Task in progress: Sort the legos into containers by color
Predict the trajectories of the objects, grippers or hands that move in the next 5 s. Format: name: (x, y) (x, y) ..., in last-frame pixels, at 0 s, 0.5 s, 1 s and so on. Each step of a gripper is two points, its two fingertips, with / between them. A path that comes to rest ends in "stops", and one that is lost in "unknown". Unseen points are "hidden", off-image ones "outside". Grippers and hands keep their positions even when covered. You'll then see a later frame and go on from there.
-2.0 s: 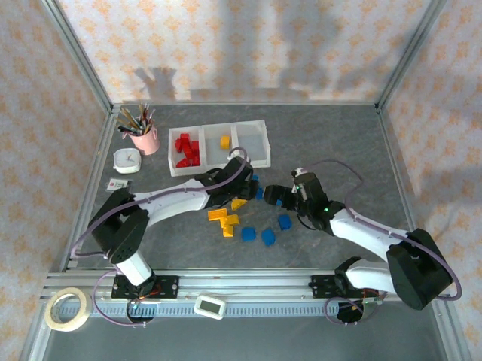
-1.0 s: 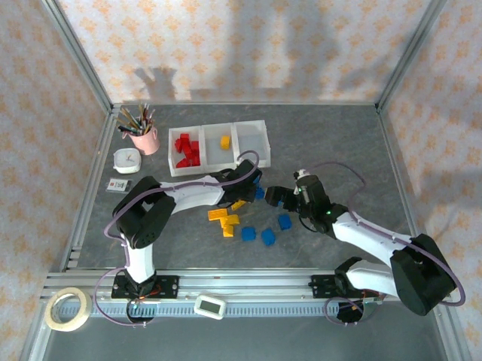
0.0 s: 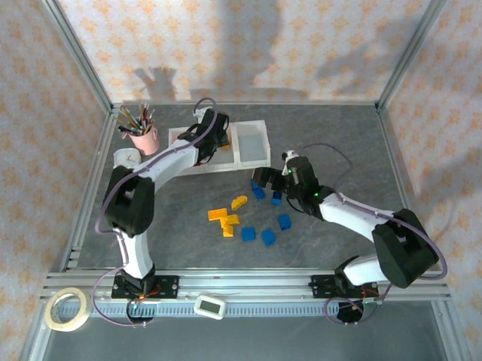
curved yellow lego brick: (239, 202) (239, 202) (239, 202) hidden hidden hidden hidden hidden hidden (215, 155) hidden
robot's left gripper: (212, 135)/(217, 134) (208, 134)/(221, 131) (207, 144)/(223, 141) (224, 190)/(241, 192) (228, 199)/(245, 204) (233, 199)/(243, 202) (234, 198)/(240, 199) (222, 163)/(227, 162) (219, 142)/(225, 141) (213, 142)/(226, 139) (205, 172)/(221, 172)
robot's right gripper: (256, 173)/(277, 177) (257, 171)/(278, 174) (259, 176)/(281, 179) (267, 196)/(288, 199) (268, 205)/(289, 209) (268, 204)/(288, 207) (267, 201)/(288, 205) (264, 188)/(284, 192) (263, 180)/(282, 185) (261, 176)/(281, 181) (254, 188)/(276, 187)

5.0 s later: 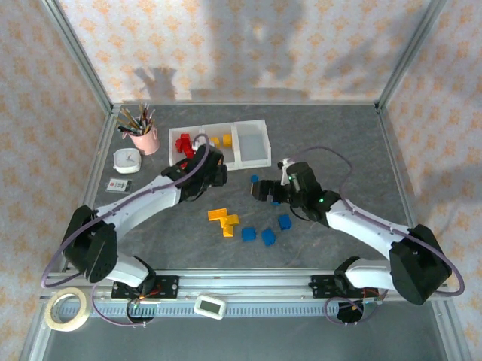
long yellow lego brick: (218, 214) (218, 214) hidden (221, 210) (220, 208) (219, 205) (218, 204) (217, 204) (216, 203) hidden hidden
robot's left gripper: (205, 171)/(221, 171) (196, 209)/(215, 209) (193, 218)/(215, 221) (197, 211)/(218, 216) (200, 210)/(219, 215) (207, 192)/(226, 196) (210, 191)/(227, 194) (213, 196)/(224, 198) (214, 194)/(222, 195) (216, 148)/(224, 147) (214, 141)/(226, 139)
robot's right gripper: (255, 187)/(276, 187) (246, 201)/(268, 198) (247, 200)/(269, 198) (248, 200)/(271, 198) (249, 199)/(272, 197) (249, 199)/(272, 197) (250, 199)/(272, 197) (250, 199)/(272, 197) (250, 197)/(273, 196) (256, 180)/(279, 180) (256, 178)/(279, 178)

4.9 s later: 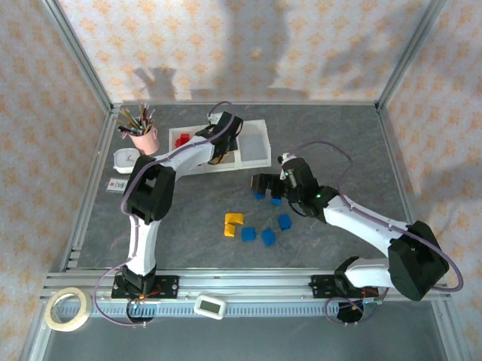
small yellow lego brick: (230, 230) (230, 230) (230, 230) hidden hidden hidden hidden hidden hidden (222, 154) (222, 154)
robot's left gripper: (216, 141)/(226, 140) (210, 135)/(226, 131) (196, 171)/(220, 168) (183, 197)/(208, 191) (178, 202)/(201, 193) (167, 205)/(190, 194) (165, 205)/(187, 193) (165, 205)/(187, 193) (167, 196)/(190, 184) (172, 184)/(195, 172) (177, 185)/(200, 174)
robot's right gripper: (256, 180)/(280, 180) (250, 179)/(275, 176) (238, 200)/(262, 190) (226, 231)/(243, 216) (222, 232)/(234, 219) (222, 234)/(232, 222) (223, 232)/(230, 223) (223, 222)/(228, 217) (220, 159)/(227, 156) (213, 133)/(227, 130) (220, 152)/(237, 146)

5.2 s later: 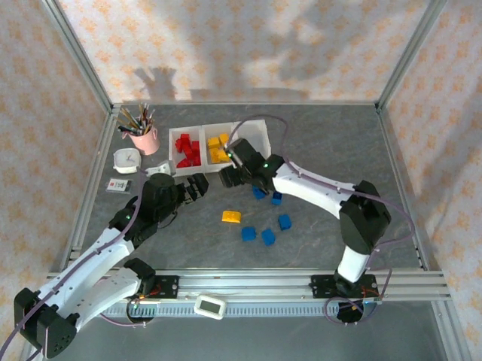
curved yellow lego brick: (231, 217) (231, 217) hidden hidden (224, 190) hidden hidden (215, 148) stops
robot's left gripper: (181, 188)/(203, 178) (185, 205)/(206, 196) (179, 208)/(200, 198) (178, 210)/(199, 199) (177, 209)/(198, 199) (176, 194)/(198, 183) (174, 184)/(196, 173) (179, 183)/(201, 173) (188, 193)/(209, 183) (195, 194)/(215, 184) (194, 194)/(214, 184)
robot's right gripper: (226, 175)/(244, 166) (232, 222)/(250, 208) (231, 224)/(247, 210) (231, 215)/(242, 206) (231, 211)/(237, 207) (221, 159)/(228, 157) (213, 142)/(226, 139) (228, 152)/(242, 148) (250, 178)/(267, 174) (250, 183)/(265, 179) (248, 180)/(259, 177)

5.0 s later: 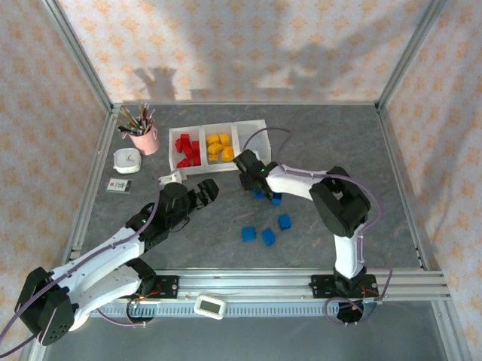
robot's left gripper: (194, 194)/(214, 184) (194, 194)/(214, 184) (199, 184)/(220, 175) (200, 182)/(223, 173) (201, 183)/(223, 174) (203, 197)/(224, 188) (202, 199)/(223, 190) (202, 199)/(222, 190) (201, 189)/(222, 179) (194, 178)/(216, 167) (196, 175)/(217, 166)
robot's right gripper: (249, 180)/(259, 177) (250, 179)/(255, 177) (251, 146)/(256, 146) (246, 139)/(256, 138) (255, 153)/(268, 152) (254, 181)/(268, 178) (252, 191)/(265, 187) (254, 193)/(261, 191) (251, 170)/(257, 169) (247, 139)/(253, 139) (241, 130)/(251, 129)

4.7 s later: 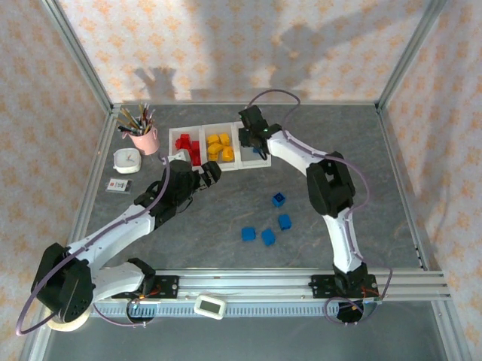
robot's left gripper: (194, 177)/(215, 166) (196, 175)/(218, 165) (196, 178)/(218, 169) (207, 196)/(228, 187) (210, 198)/(229, 189) (209, 198)/(228, 188) (208, 197)/(228, 187) (202, 180)/(223, 171) (193, 177)/(215, 167) stops
robot's right gripper: (246, 137)/(252, 136) (241, 129)/(251, 128) (257, 143)/(271, 142) (273, 186)/(289, 186) (269, 197)/(285, 196) (270, 202)/(281, 201) (270, 194)/(277, 193) (253, 159)/(259, 159) (250, 147)/(256, 147) (244, 145)/(255, 145) (247, 135)/(257, 135)

